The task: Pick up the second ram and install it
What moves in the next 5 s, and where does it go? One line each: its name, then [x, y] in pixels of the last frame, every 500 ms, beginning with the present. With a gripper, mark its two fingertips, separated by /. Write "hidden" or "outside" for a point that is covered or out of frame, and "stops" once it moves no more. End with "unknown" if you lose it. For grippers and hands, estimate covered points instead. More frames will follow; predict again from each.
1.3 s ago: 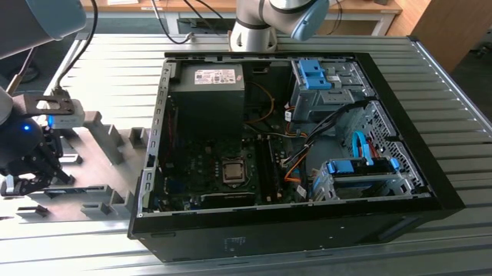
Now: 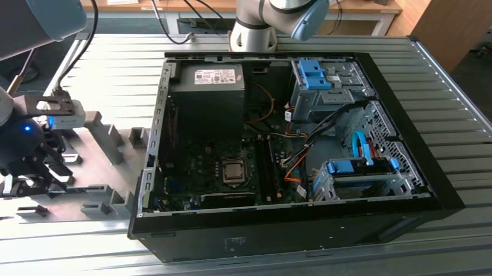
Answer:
gripper: [73, 182]/[68, 196] [74, 185]/[70, 198] [77, 187]/[72, 200] [78, 189]/[73, 202] [80, 191]/[75, 204] [80, 191]/[76, 204] [79, 194]/[77, 202] stops

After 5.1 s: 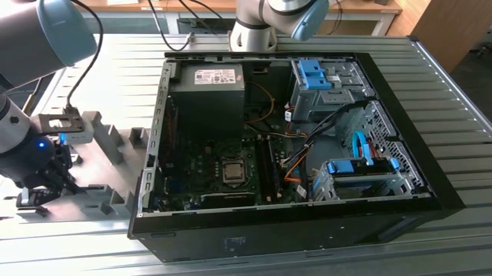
green RAM stick: [68, 191] [65, 189] [63, 187] [62, 186] [60, 184] [59, 183] [57, 182] [57, 181] [55, 180] stops
gripper: [78, 197]/[78, 199] [76, 195]/[75, 197] [73, 193]/[73, 194] [71, 191]/[71, 193] [70, 190]/[69, 192] [69, 189]/[68, 191] [68, 188]/[67, 190] [66, 187]/[66, 189] [65, 186]/[65, 188] stops

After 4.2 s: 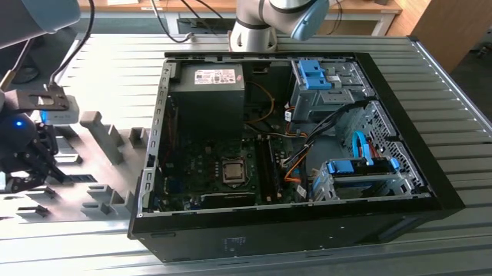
green RAM stick: [55, 179] [54, 179] [52, 178] [51, 177] [50, 176] [49, 175] [48, 174] [46, 172] [45, 171] [43, 169] [42, 168]
gripper: [65, 186]/[64, 188] [64, 185]/[63, 187] [63, 184]/[62, 186] [62, 183]/[61, 185] [61, 182]/[60, 184] [59, 181]/[59, 183] [58, 180]/[57, 183] [57, 179]/[56, 181] [55, 178]/[54, 180] stops

